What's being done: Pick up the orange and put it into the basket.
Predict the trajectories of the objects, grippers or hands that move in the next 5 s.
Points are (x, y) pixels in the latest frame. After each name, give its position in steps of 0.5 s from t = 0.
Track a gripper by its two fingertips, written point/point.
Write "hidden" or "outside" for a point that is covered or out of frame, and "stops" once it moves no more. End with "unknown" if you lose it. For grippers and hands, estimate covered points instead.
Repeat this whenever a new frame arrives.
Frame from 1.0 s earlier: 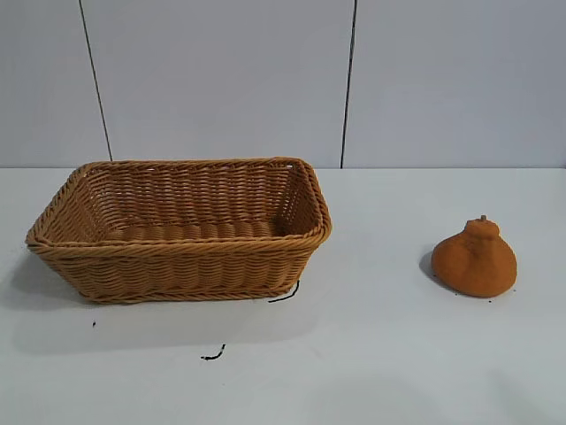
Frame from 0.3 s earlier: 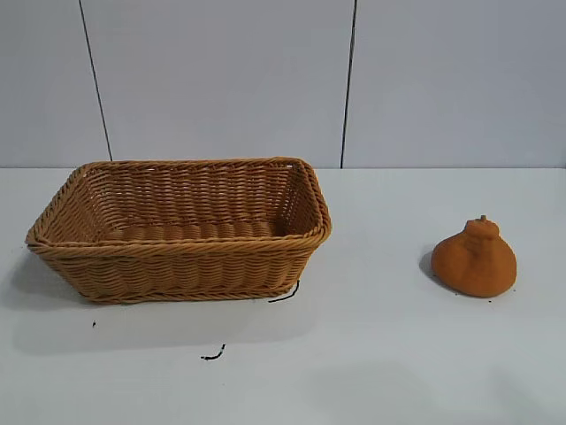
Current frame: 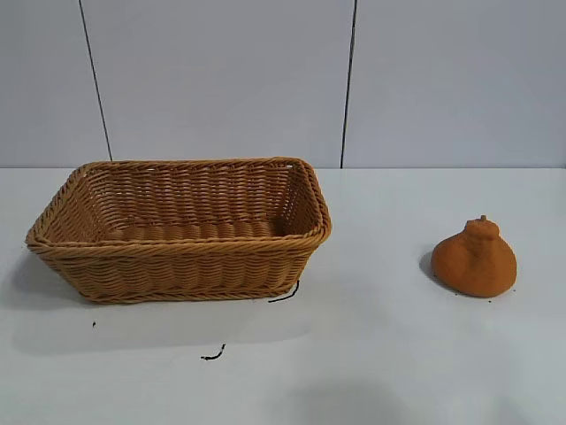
orange with knobbed top: (474, 259) (474, 259) (474, 259) (479, 212) (485, 164) (427, 81) (310, 66) (218, 136) (193, 201) (198, 230) (198, 231)
black robot gripper: outside (551, 122)/(564, 117) (452, 237)/(537, 233) (470, 206)/(522, 197) (487, 174)/(508, 160) (428, 91)/(450, 77) (311, 80)/(332, 67) (219, 151)/(238, 138) (198, 183)/(232, 170) (212, 130)/(287, 121) (376, 112)/(453, 108)

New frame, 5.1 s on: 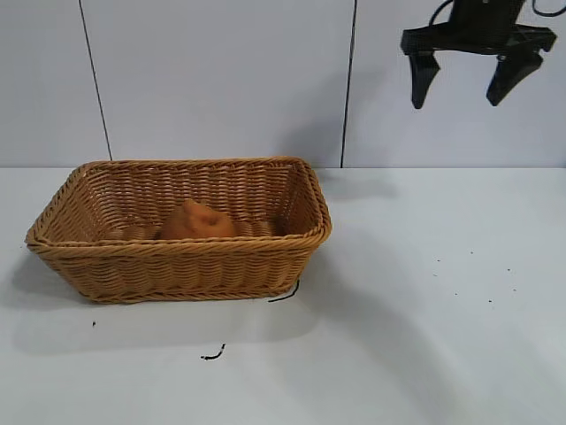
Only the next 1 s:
black robot gripper: (417, 108)/(493, 105) (450, 134)/(533, 135) outside

